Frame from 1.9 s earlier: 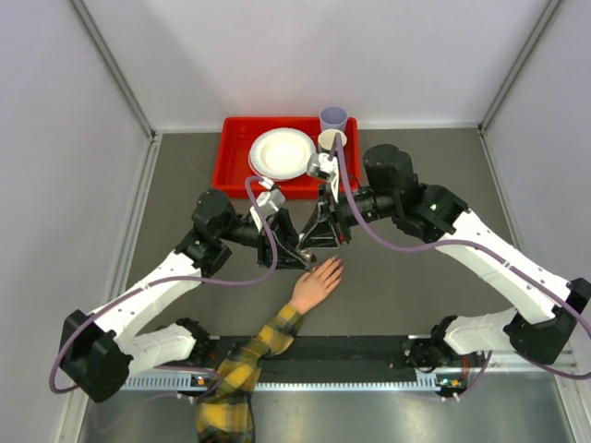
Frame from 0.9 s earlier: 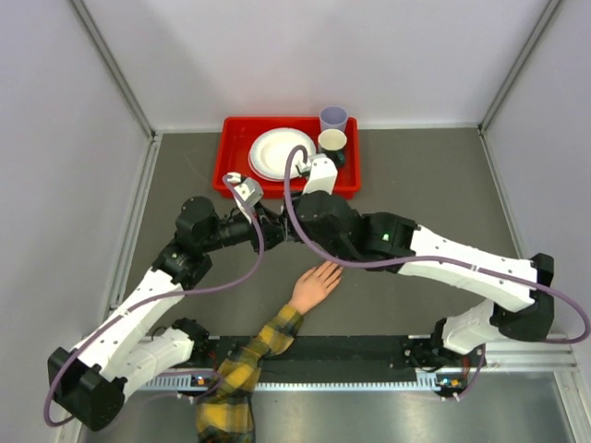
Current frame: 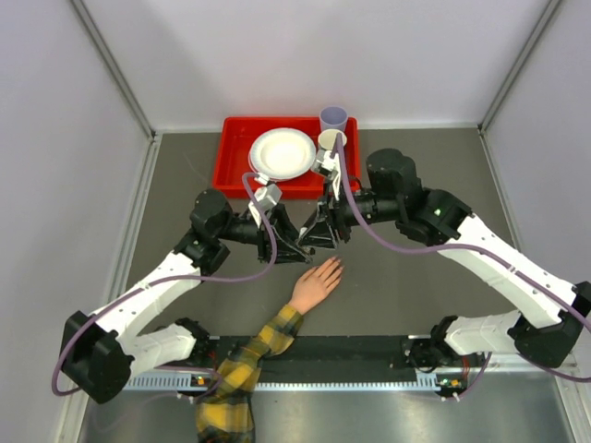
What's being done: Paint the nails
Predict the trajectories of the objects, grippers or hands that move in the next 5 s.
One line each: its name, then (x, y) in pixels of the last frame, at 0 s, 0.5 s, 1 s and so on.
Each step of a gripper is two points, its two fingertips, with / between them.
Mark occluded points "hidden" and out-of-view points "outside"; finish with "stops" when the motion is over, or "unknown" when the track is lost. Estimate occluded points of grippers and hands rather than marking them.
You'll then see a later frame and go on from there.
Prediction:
robot's left gripper: (315, 253)/(313, 259) (314, 243)/(314, 250) (300, 232)/(303, 238) (310, 238)/(311, 245) (315, 253)/(313, 260) (315, 255)/(313, 262) (308, 238)/(309, 244) (298, 230)/(301, 236) (315, 242)/(314, 249) (314, 254)/(312, 260) (315, 257)/(313, 263)
robot's right gripper: (298, 241)/(301, 230) (299, 231)/(300, 228) (290, 221)/(293, 220) (301, 230)/(317, 216) (300, 243)/(306, 228) (300, 238)/(301, 234) (296, 226)/(298, 224) (287, 221)/(296, 219) (315, 231)/(326, 216) (299, 247)/(302, 235) (298, 238)/(299, 234)

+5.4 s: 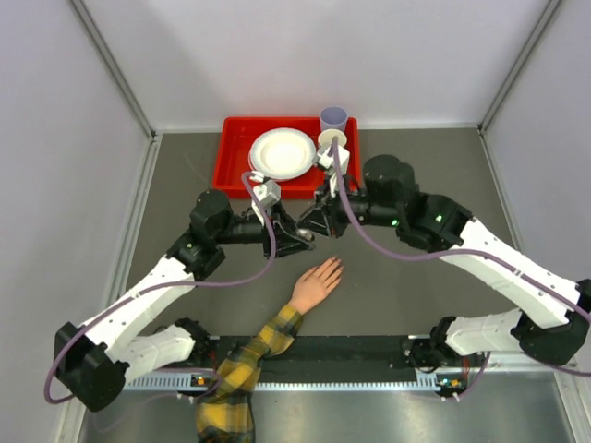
robot's left gripper: (314, 238)/(315, 244) (297, 225)/(301, 230) (314, 241)/(315, 248) (315, 253)/(314, 259) (315, 254)/(313, 260) (303, 229)/(306, 235) (308, 229)/(309, 236) (315, 249)/(313, 255) (314, 255)/(312, 261) (311, 232)/(313, 238) (302, 227)/(305, 233)
robot's right gripper: (297, 223)/(299, 221) (288, 211)/(295, 210) (325, 212)/(340, 198) (302, 248)/(305, 233) (300, 236)/(300, 235) (293, 217)/(295, 216) (295, 221)/(314, 207) (301, 234)/(306, 220) (295, 238)/(297, 232) (297, 220)/(298, 218) (287, 216)/(299, 211)

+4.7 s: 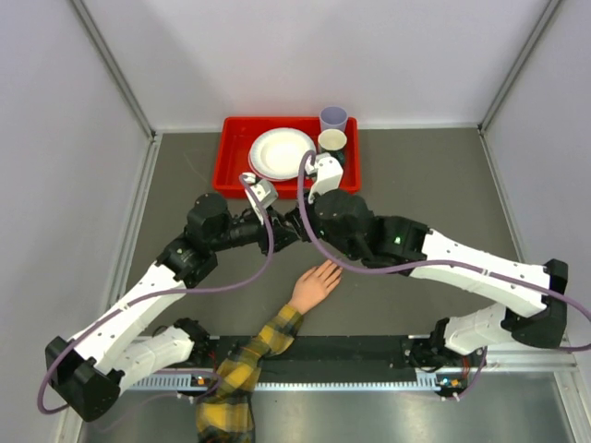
nail polish bottle with white cap: (292, 227) (299, 230) (305, 240) (297, 232) hidden (304, 238) (303, 241) (303, 239) (307, 227) (320, 219) hidden
robot's left gripper: (300, 227)/(303, 232) (310, 236)/(311, 243) (315, 251)/(313, 257) (315, 243)/(314, 250) (300, 224)/(303, 230) (313, 240)/(313, 246) (314, 253)/(311, 260) (313, 256)/(311, 262) (306, 227)/(309, 233) (290, 203)/(307, 228) (272, 194)/(296, 217)
robot's right gripper: (291, 214)/(293, 213) (296, 220)/(312, 208) (297, 235)/(302, 224) (297, 229)/(298, 228) (290, 210)/(292, 209) (293, 228)/(301, 218) (303, 235)/(308, 223) (297, 237)/(298, 236) (299, 214)/(301, 214) (320, 205)/(322, 204) (384, 202)/(386, 202)

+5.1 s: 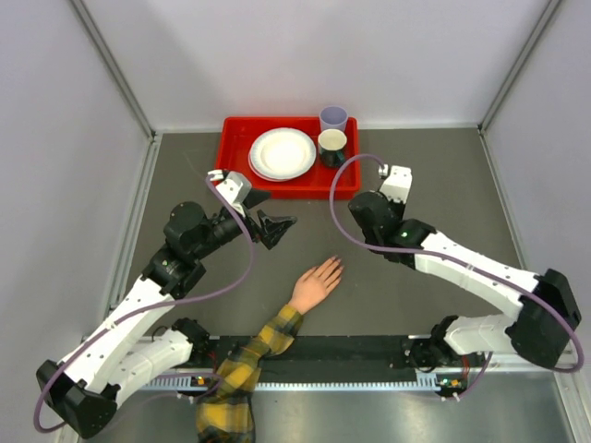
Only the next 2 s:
robot's left gripper: (272, 194)/(295, 217) (272, 194)/(295, 217) (273, 195)/(296, 218) (273, 195)/(296, 218) (271, 181)/(296, 201)
robot's right gripper: (388, 205)/(389, 206) (382, 221)/(383, 222) (375, 224)/(379, 225) (366, 220)/(391, 226) (381, 173)/(422, 176)

